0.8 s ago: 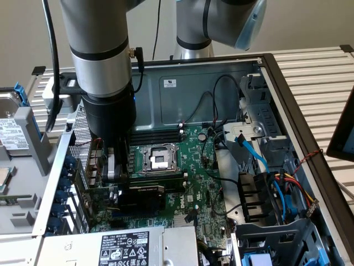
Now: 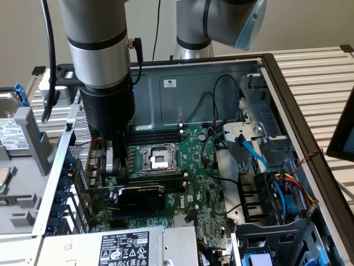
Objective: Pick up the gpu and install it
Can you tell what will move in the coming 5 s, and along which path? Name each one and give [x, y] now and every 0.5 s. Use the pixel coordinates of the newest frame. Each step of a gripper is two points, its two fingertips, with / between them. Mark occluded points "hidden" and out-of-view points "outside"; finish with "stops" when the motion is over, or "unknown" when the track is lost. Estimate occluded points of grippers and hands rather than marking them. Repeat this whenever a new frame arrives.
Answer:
gripper: [129, 192]/[129, 192] [132, 190]/[132, 190] [141, 189]/[141, 190] [144, 190]/[144, 191] [144, 192]/[144, 192] [143, 194]/[143, 194] stops

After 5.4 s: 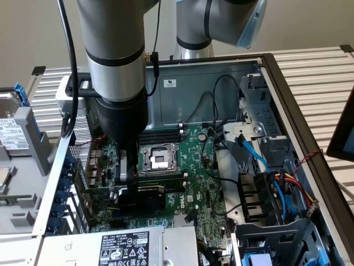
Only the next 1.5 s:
gripper: [142, 196]/[142, 196] [142, 197]/[142, 197] [141, 196]/[141, 196] [138, 182]/[137, 182]

